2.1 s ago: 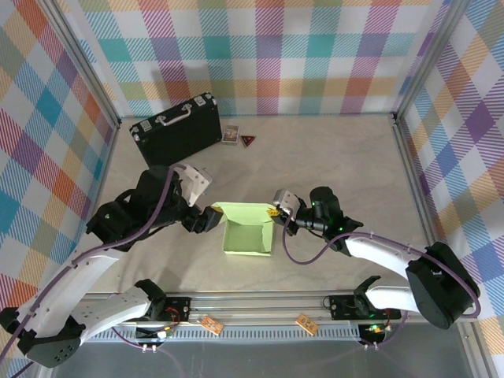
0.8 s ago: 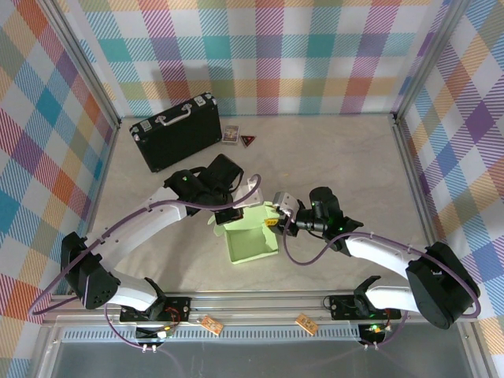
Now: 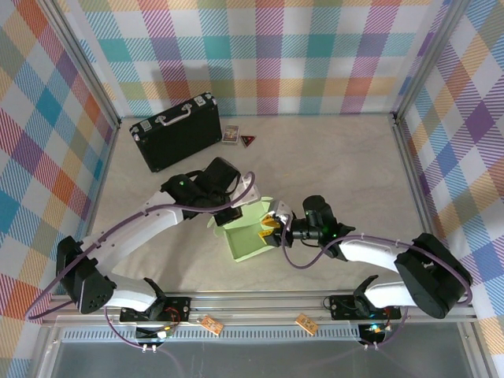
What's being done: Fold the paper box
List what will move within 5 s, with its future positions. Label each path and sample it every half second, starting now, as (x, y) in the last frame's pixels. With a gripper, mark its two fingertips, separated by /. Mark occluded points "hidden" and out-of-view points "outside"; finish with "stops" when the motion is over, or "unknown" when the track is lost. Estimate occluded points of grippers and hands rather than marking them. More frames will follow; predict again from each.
light green paper box: (249, 231) (245, 237) (245, 245) (243, 248) (240, 249) (240, 249) (240, 248) (243, 248) (246, 245) (247, 247) (247, 249)
robot's left gripper: (237, 208)/(237, 208) (234, 215)/(234, 216) (234, 221)/(234, 221) (234, 223)/(234, 223) (233, 224)/(233, 224) (233, 225)/(233, 225) (233, 224)/(233, 225) (235, 224)/(235, 225) stops
robot's right gripper: (260, 233)/(263, 223) (286, 209)/(293, 200) (272, 223)/(276, 212) (262, 236)/(262, 223) (258, 231)/(258, 229) (257, 230)/(257, 227) (257, 228)/(257, 227) (256, 227)/(256, 226) (256, 229)/(256, 221) (258, 238)/(258, 222) (262, 245)/(261, 228)

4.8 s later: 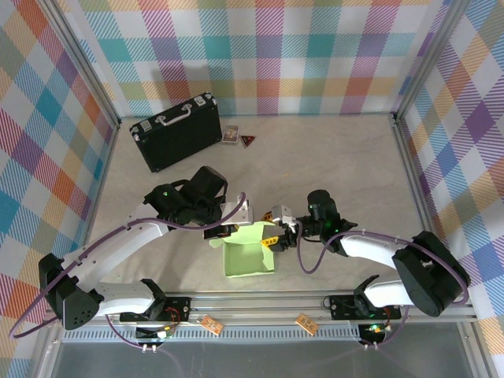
robot's right gripper: (261, 242)/(260, 225) (265, 252)/(263, 233) (267, 250)/(266, 232) (269, 253)/(267, 233) (268, 242)/(269, 226) (263, 238)/(263, 230) (261, 237)/(261, 231) (261, 235)/(261, 228) (260, 230)/(260, 228) stops

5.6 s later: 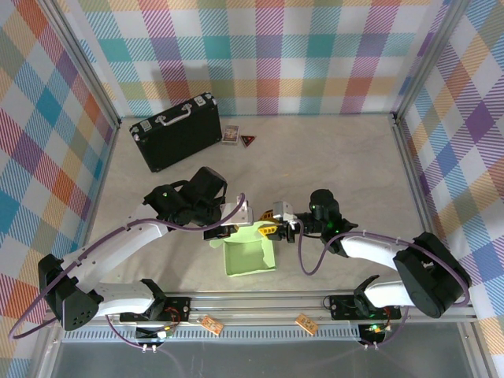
light green paper box: (247, 248) (246, 248) (244, 249) (243, 249) (243, 249) (243, 250) (243, 251) (242, 252) (241, 251) (244, 237) (251, 232)
robot's left gripper: (237, 227)/(237, 227) (237, 228)/(237, 228) (236, 228)/(236, 228) (236, 228)/(236, 228) (235, 228)/(235, 228) (235, 228)/(235, 228) (236, 228)/(236, 228) (237, 228)/(237, 228) (237, 214)/(240, 231) (163, 200)/(187, 203) (183, 216)/(202, 218)
robot's right gripper: (259, 229)/(259, 221) (260, 234)/(260, 221) (260, 233)/(260, 232) (259, 234)/(259, 233) (260, 236)/(261, 227) (269, 235)/(276, 210) (271, 226)/(278, 207) (259, 237)/(261, 222) (258, 224)/(258, 224) (264, 216)/(264, 215) (272, 211)/(272, 211)

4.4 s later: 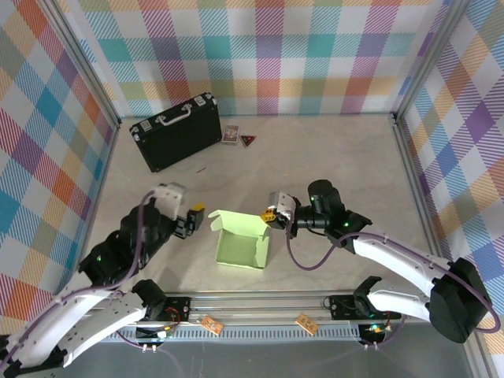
light green paper box: (243, 239) (250, 232) (251, 228) (252, 224) (253, 221) (252, 221) (253, 225) (257, 230) stops
robot's left gripper: (178, 194)/(201, 204) (176, 211)/(196, 212) (210, 211)/(222, 217) (221, 213)/(231, 220) (224, 208)/(233, 219) (222, 205)/(232, 217) (229, 210)/(237, 224) (236, 224)/(237, 224) (236, 224)/(237, 225) (234, 219)/(236, 223) (235, 223)/(235, 223)
robot's right gripper: (262, 217)/(262, 216) (270, 213)/(270, 212) (272, 205)/(272, 204) (273, 205)/(273, 204) (275, 208)/(274, 207) (275, 211)/(275, 210) (276, 212)/(276, 211) (277, 211)/(277, 211) (277, 211)/(277, 211) (277, 212)/(277, 211) (277, 207)/(277, 207)

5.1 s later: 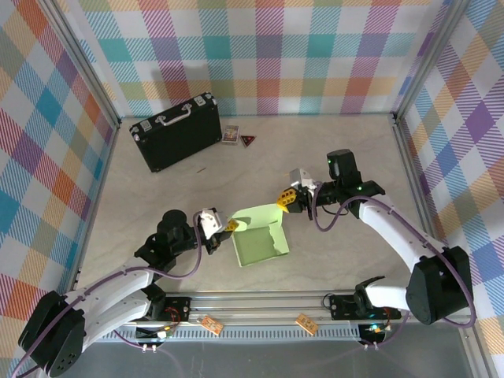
light green paper box: (260, 233) (264, 232) (261, 234) (258, 237) (259, 236) (258, 219) (259, 208) (259, 215) (260, 214) (261, 215) (260, 219)
robot's left gripper: (237, 225)/(237, 225) (244, 222)/(244, 224) (245, 220)/(245, 220) (245, 210)/(245, 210) (237, 196)/(245, 213) (198, 185)/(219, 198) (214, 195)/(230, 211) (228, 195)/(237, 213) (238, 201)/(240, 207) (239, 204)/(239, 204) (212, 192)/(225, 203)
robot's right gripper: (277, 205)/(277, 204) (280, 201)/(280, 201) (279, 203)/(279, 202) (277, 211)/(277, 211) (277, 207)/(277, 207) (278, 190)/(278, 190) (281, 182)/(281, 181) (281, 187)/(281, 187) (282, 187)/(282, 186) (282, 185)/(282, 185) (280, 191)/(280, 191)

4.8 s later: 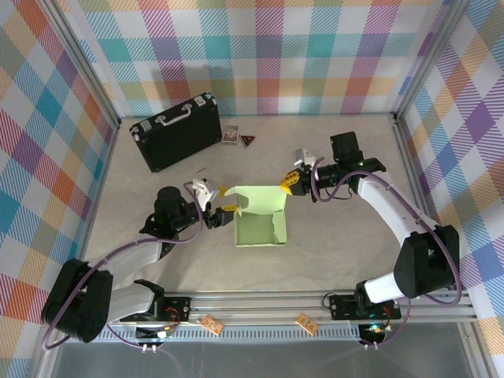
light green paper box: (261, 215) (258, 226) (254, 228) stops
robot's left gripper: (228, 191)/(237, 206) (181, 189)/(203, 190) (187, 205)/(208, 199) (191, 197)/(214, 202) (209, 175)/(223, 204) (232, 206)/(236, 236) (239, 205)/(242, 233) (242, 210)/(243, 238) (245, 214)/(245, 234) (244, 218)/(244, 231) (243, 219)/(244, 230)
robot's right gripper: (281, 187)/(281, 187) (276, 203)/(276, 203) (270, 220)/(270, 220) (270, 219)/(269, 218) (268, 219)/(268, 219) (268, 220)/(268, 219) (268, 220)/(268, 220) (267, 220)/(267, 220) (267, 220)/(267, 220) (267, 220)/(267, 220) (270, 227)/(269, 216)

